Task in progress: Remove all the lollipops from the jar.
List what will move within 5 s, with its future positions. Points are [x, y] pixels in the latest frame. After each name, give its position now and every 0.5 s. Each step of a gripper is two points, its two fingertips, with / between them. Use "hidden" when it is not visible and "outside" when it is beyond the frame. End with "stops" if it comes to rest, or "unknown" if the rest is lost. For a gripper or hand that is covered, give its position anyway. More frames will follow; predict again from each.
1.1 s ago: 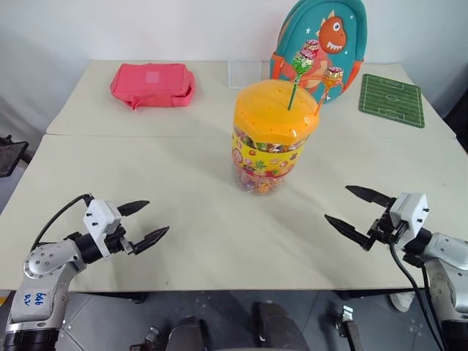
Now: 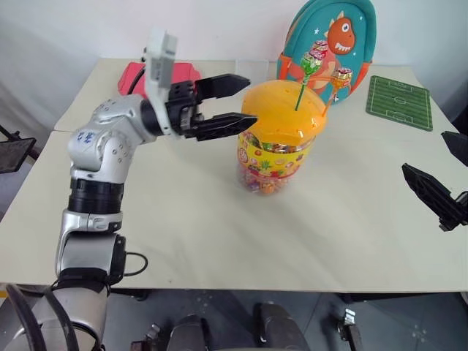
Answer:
green lollipop: [308, 75] [318, 77] [317, 70] [331, 91] [354, 135] [364, 146] [361, 143] [349, 141] [344, 141] [342, 138] [346, 140]
orange lollipop: [337, 86] [349, 88] [348, 88] [346, 87] [345, 86] [336, 85] [325, 83] [311, 82] [307, 81] [306, 81] [310, 82]
red lollipop: [316, 59] [327, 59] [325, 59] [322, 59] [321, 59] [313, 57] [302, 55] [288, 54] [283, 53] [282, 53] [286, 54]
left gripper: [251, 82]/[258, 118] [307, 87]/[314, 110] [313, 73]/[317, 81] [293, 63]/[298, 77] [255, 76]/[262, 105] [207, 121]/[215, 153] [206, 130]/[218, 162] [205, 132]/[217, 164] [205, 130]/[218, 162] [203, 131]/[216, 162] [194, 141]/[208, 170]
right gripper: [441, 133]/[402, 165] [433, 136]/[394, 167] [431, 137]/[392, 167] [428, 141]/[390, 170] [424, 146]/[388, 173] [394, 149]/[369, 163] [374, 142]/[358, 145] [360, 140]/[342, 144] [350, 142]/[333, 146] [344, 139]/[335, 144] [346, 118]/[330, 132]

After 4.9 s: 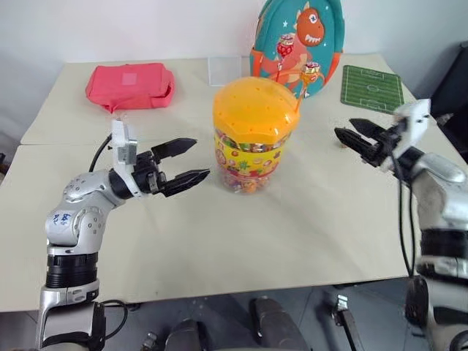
green lollipop: [344, 139] [356, 144] [359, 145] [360, 145] [359, 144] [362, 145] [361, 144] stops
orange lollipop: [307, 81] [323, 83] [327, 83] [342, 109] [364, 153] [380, 197] [382, 192] [384, 188] stops
red lollipop: [283, 53] [300, 56] [305, 56] [306, 57] [306, 57] [309, 58] [309, 57] [308, 57] [320, 74] [356, 120] [393, 165]
left gripper: [197, 141]/[211, 170] [182, 141]/[196, 167] [187, 132]/[202, 158] [196, 140]/[209, 169] [208, 157]/[216, 192] [217, 170]/[222, 209] [204, 150]/[214, 184] [192, 129]/[207, 158] [191, 128]/[208, 156] [205, 147]/[217, 179] [218, 166]/[227, 202]
right gripper: [350, 120]/[334, 129] [330, 110]/[312, 141] [319, 89]/[297, 116] [330, 113]/[316, 130] [358, 158]/[349, 167] [377, 203]/[373, 206] [345, 145]/[333, 149] [314, 86]/[292, 92] [315, 81]/[296, 86] [354, 126]/[341, 130] [393, 171]/[386, 174]

